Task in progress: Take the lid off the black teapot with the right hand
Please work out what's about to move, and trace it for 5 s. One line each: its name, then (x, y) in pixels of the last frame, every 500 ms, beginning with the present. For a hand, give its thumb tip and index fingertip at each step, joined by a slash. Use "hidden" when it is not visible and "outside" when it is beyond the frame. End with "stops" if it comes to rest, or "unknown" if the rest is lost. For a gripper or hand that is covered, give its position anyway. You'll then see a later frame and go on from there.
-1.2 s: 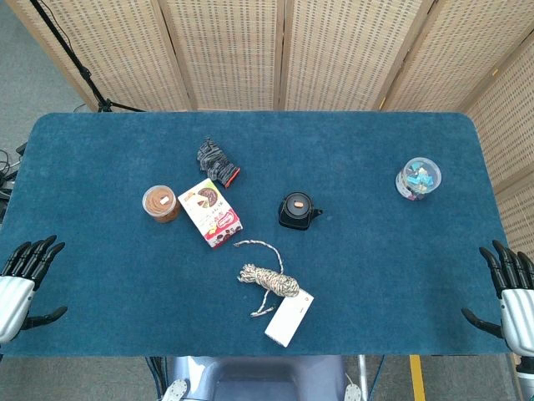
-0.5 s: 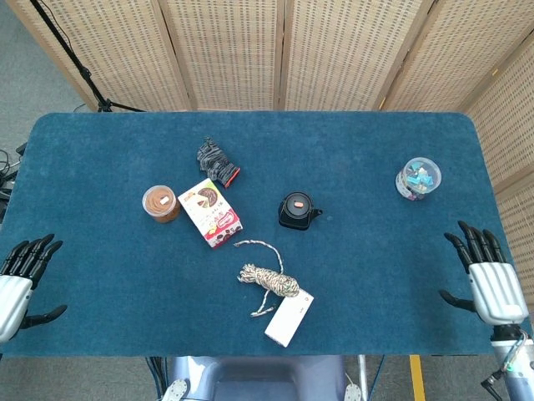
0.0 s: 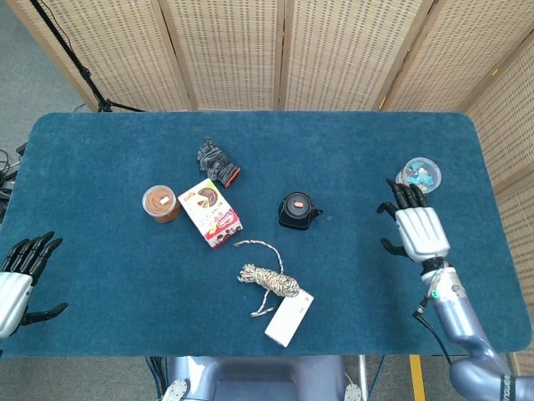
black teapot lid: (298, 204) (298, 204) (298, 204) (298, 204) (298, 204) (298, 204) (298, 204) (297, 204) (297, 200) (319, 199) (353, 210)
left robot hand: (68, 304)/(63, 239) (67, 303)/(62, 238) (67, 300)/(62, 235) (66, 297)/(60, 232) (65, 296)/(58, 231) (63, 295)/(55, 230) (63, 294)/(54, 229) (62, 294)/(53, 229) (62, 295)/(53, 230) (64, 297)/(57, 232) (67, 298)/(61, 233)
right robot hand: (381, 239)/(378, 211) (336, 219)/(333, 200) (312, 209)/(312, 193) (300, 209)/(300, 197) (299, 208)/(299, 199) (298, 208)/(298, 200) (298, 208)/(298, 200) (297, 208)/(297, 201) (297, 203)/(297, 196) (318, 202)/(317, 194) (352, 213)/(351, 205)

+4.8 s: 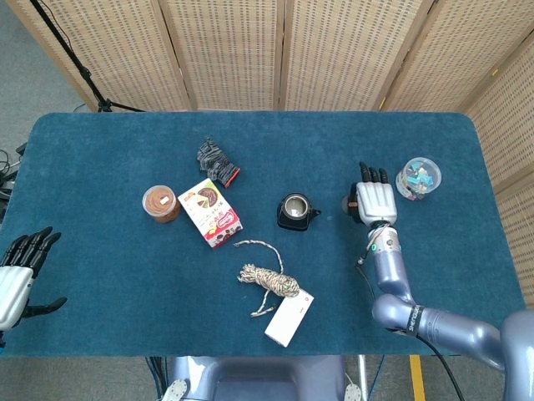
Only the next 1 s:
black teapot lid: (353, 205) (354, 220) (354, 221)
right robot hand: (352, 208)/(351, 200) (353, 223)/(351, 215) (366, 232)/(363, 182)

